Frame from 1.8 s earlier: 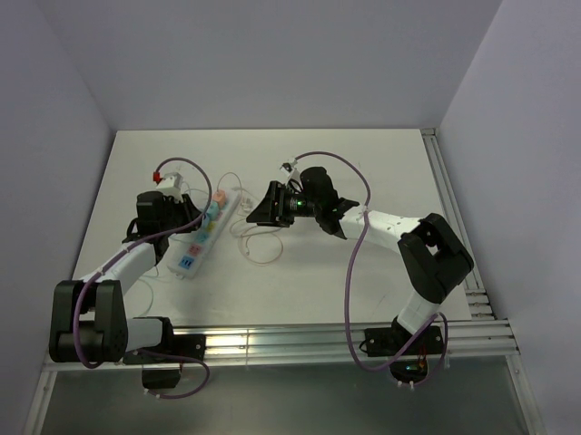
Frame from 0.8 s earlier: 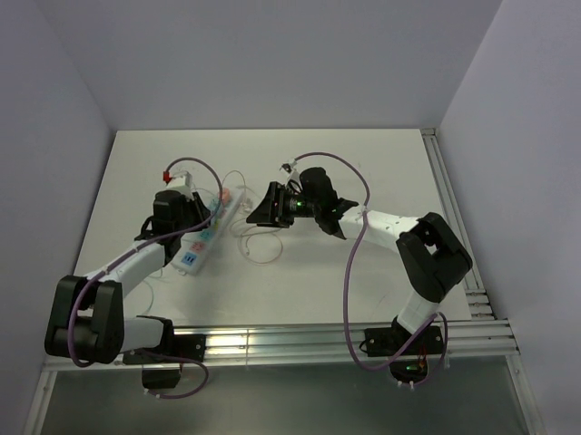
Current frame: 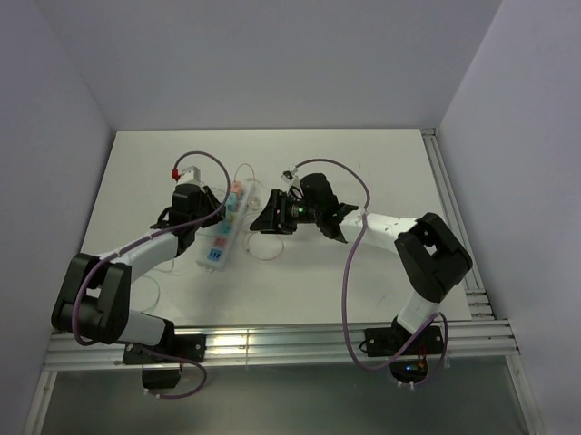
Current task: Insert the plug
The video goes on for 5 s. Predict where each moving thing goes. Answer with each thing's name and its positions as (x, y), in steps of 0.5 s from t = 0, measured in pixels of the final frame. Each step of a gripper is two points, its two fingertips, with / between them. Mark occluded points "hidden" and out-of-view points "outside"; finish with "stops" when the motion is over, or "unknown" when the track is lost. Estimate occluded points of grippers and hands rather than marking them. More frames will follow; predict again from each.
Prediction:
white power strip with coloured sockets: (227, 225) (240, 231) (243, 233) (243, 233) (243, 233) (243, 233) (243, 233) (245, 231) (254, 225) (261, 220) (263, 217)
orange plug with pink cable: (237, 187) (244, 193) (245, 194) (245, 194) (245, 194) (245, 194) (245, 194) (246, 192) (250, 186) (256, 181) (259, 179)
teal plug with cable: (231, 199) (241, 205) (244, 207) (244, 207) (245, 207) (245, 207) (245, 207) (246, 205) (250, 199) (257, 193) (260, 192)
robot's left gripper: (219, 211)/(225, 209) (227, 216)/(234, 214) (227, 213)/(233, 211) (230, 221)/(236, 219) (231, 231)/(238, 230) (231, 232)/(238, 231) (232, 232)/(238, 230) (234, 229)/(241, 228) (246, 225)/(253, 223) (255, 217)/(262, 216) (257, 220)/(264, 219)
robot's right gripper: (251, 227)/(261, 230) (253, 230)/(263, 233) (257, 232)/(267, 235) (258, 231)/(268, 234) (258, 231)/(268, 234) (258, 231)/(268, 234) (258, 231)/(268, 235) (258, 231)/(268, 235) (260, 233)/(270, 236) (290, 219)/(300, 222) (278, 235)/(288, 237)

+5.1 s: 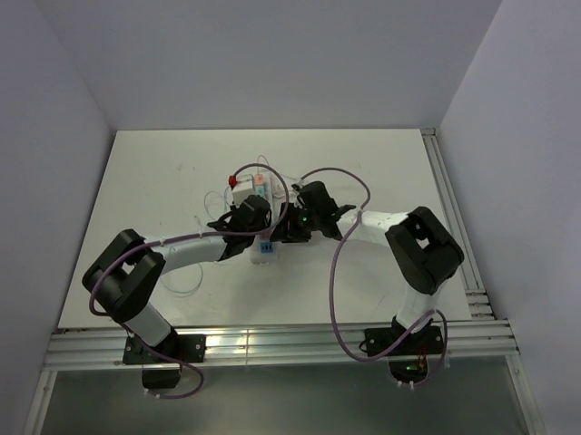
robot's left gripper: (257, 220)/(264, 219) (260, 221)/(268, 220) (260, 221)/(268, 221) (245, 239)/(262, 239) (235, 223)/(254, 221) (211, 208)/(228, 205) (203, 211)/(222, 208) (201, 212)/(221, 211) stops
robot's right gripper: (271, 239)/(282, 240) (268, 240)/(278, 241) (269, 240)/(277, 242) (267, 241)/(275, 243) (267, 241)/(276, 242) (255, 213)/(272, 212) (256, 211)/(272, 210) (258, 214)/(270, 213) stops

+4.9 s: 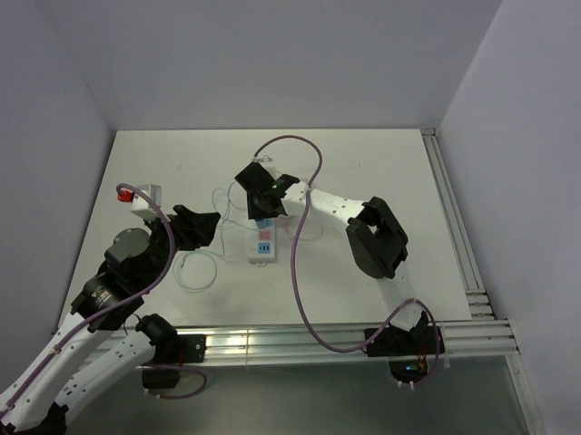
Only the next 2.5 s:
robot's right gripper: (255, 215)/(265, 214) (256, 215)/(266, 215) (260, 215)/(270, 215) (261, 214)/(270, 214) (260, 214)/(269, 214) (261, 219)/(282, 216)

